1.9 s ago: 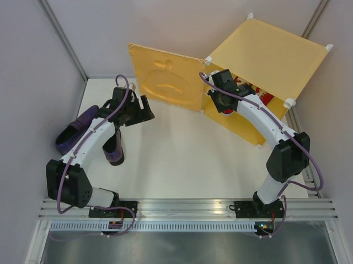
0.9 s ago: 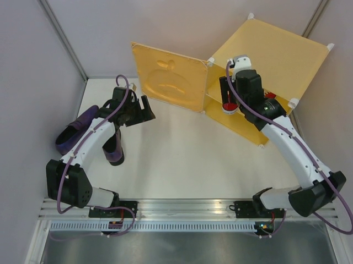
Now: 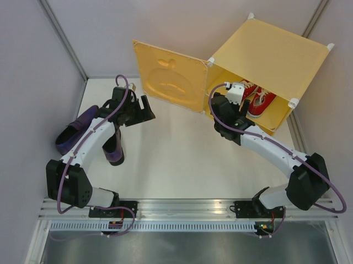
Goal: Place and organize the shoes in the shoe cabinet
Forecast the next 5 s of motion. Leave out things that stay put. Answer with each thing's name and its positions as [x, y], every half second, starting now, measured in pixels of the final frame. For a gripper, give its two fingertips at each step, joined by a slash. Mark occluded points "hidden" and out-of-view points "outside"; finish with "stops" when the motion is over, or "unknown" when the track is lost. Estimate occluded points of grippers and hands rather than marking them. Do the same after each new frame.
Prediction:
red sneaker: [241, 92] [241, 92] [243, 91] [245, 88] [250, 87] stops
robot's right gripper: [221, 105]/[241, 109] [220, 102]/[238, 107] [226, 103]/[237, 106] [228, 99]/[241, 103] [232, 97]/[245, 102] [232, 98]/[245, 101] [234, 97]/[247, 100] [235, 96]/[247, 99] [233, 96]/[250, 100] [235, 98]/[248, 101] [236, 97]/[248, 100]

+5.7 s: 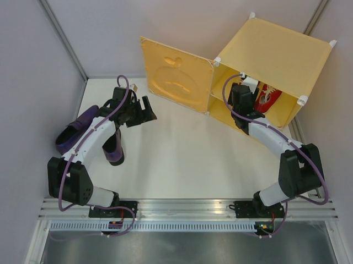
purple loafer: [113, 137] [113, 137] [113, 137] [113, 137] [113, 137] [113, 137] [125, 140] [163, 145] [210, 146] [219, 144] [219, 144]
robot's left gripper: [141, 122]/[156, 118] [141, 122]/[156, 118] [141, 122]/[156, 118] [141, 122]/[156, 118] [135, 122]/[151, 117] [112, 142]/[126, 133] [127, 145]/[128, 145] [173, 154]/[173, 154] [218, 157]/[218, 157] [215, 146]/[229, 154] [177, 125]/[194, 128]
robot's right gripper: [237, 95]/[249, 98] [234, 97]/[251, 100] [234, 100]/[250, 104] [229, 109]/[247, 112] [223, 117]/[239, 116] [219, 126]/[234, 124] [218, 127]/[233, 124] [224, 126]/[239, 123] [236, 122]/[253, 122] [240, 124]/[258, 125] [234, 129]/[251, 130]

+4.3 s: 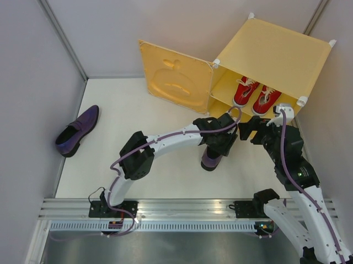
purple loafer: [219, 144] [219, 144] [219, 144] [219, 144] [218, 144] [226, 142] [247, 134] [250, 132] [250, 131] [250, 131] [253, 127]
robot's left gripper: [219, 150]/[228, 155] [198, 130]/[215, 137] [138, 116]/[155, 114] [119, 129]/[137, 126] stops
robot's right gripper: [239, 123]/[257, 124] [237, 126]/[255, 126] [228, 143]/[243, 146] [214, 149]/[229, 154] [216, 154]/[223, 156] [232, 153]/[232, 153] [252, 144]/[252, 144] [253, 134]/[259, 139] [245, 127]/[261, 138] [234, 146]/[251, 154] [235, 146]/[248, 152]

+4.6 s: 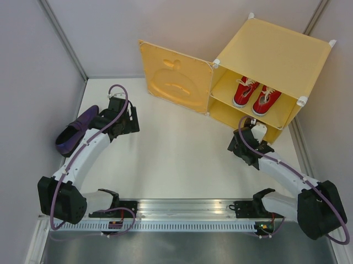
purple loafer: [250, 131] [254, 125] [257, 119] [260, 114] [260, 112] stops
robot's right gripper: [234, 146]/[250, 154] [236, 146]/[249, 151] [241, 137]/[255, 142] [244, 131]/[256, 137] [244, 130]/[257, 136] [244, 129]/[258, 137] [242, 134]/[255, 141] [245, 137]/[251, 141] [248, 136]/[251, 137] [250, 134]/[252, 135] [251, 133]/[252, 133]

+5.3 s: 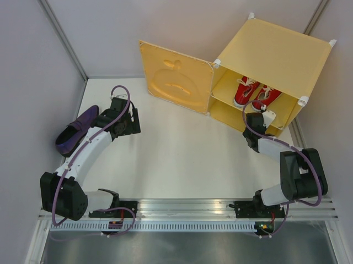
purple loafer: [77, 131] [77, 131] [77, 131] [77, 131] [77, 131] [77, 131] [82, 131] [124, 134] [165, 142] [181, 135] [183, 134]
robot's left gripper: [120, 132]/[137, 129] [120, 132]/[137, 129] [119, 132]/[137, 129] [89, 134]/[103, 124] [71, 130]/[79, 116] [73, 130]/[79, 120] [79, 121]/[79, 121] [123, 124]/[123, 124] [170, 135]/[170, 135] [182, 128]/[186, 124] [175, 127]/[190, 117]
robot's right gripper: [250, 132]/[252, 133] [244, 131]/[255, 138] [234, 130]/[249, 136] [223, 139]/[237, 142] [218, 144]/[231, 145] stops

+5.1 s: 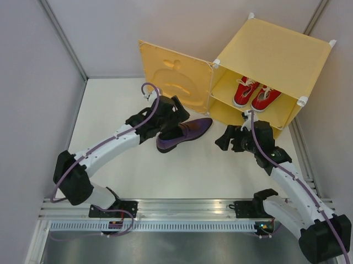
purple loafer: [183, 134] [183, 134] [183, 134] [183, 134] [196, 136] [217, 127] [231, 120] stops
robot's left gripper: [172, 123]/[188, 114] [118, 119]/[134, 109] [105, 132]/[122, 122] [105, 131]/[122, 122] [106, 132]/[123, 122] [107, 131]/[124, 122] [108, 131]/[124, 122] [108, 131]/[124, 122] [107, 130]/[124, 121] [103, 135]/[120, 125] [102, 135]/[119, 125]
robot's right gripper: [216, 142]/[230, 141] [181, 138]/[197, 133] [153, 130]/[166, 128] [157, 137]/[162, 137] [174, 149]/[176, 149] [198, 142]/[199, 141] [213, 134]/[215, 134] [215, 132]/[223, 128] [212, 127]/[232, 125] [215, 132]/[233, 138] [214, 136]/[230, 142]

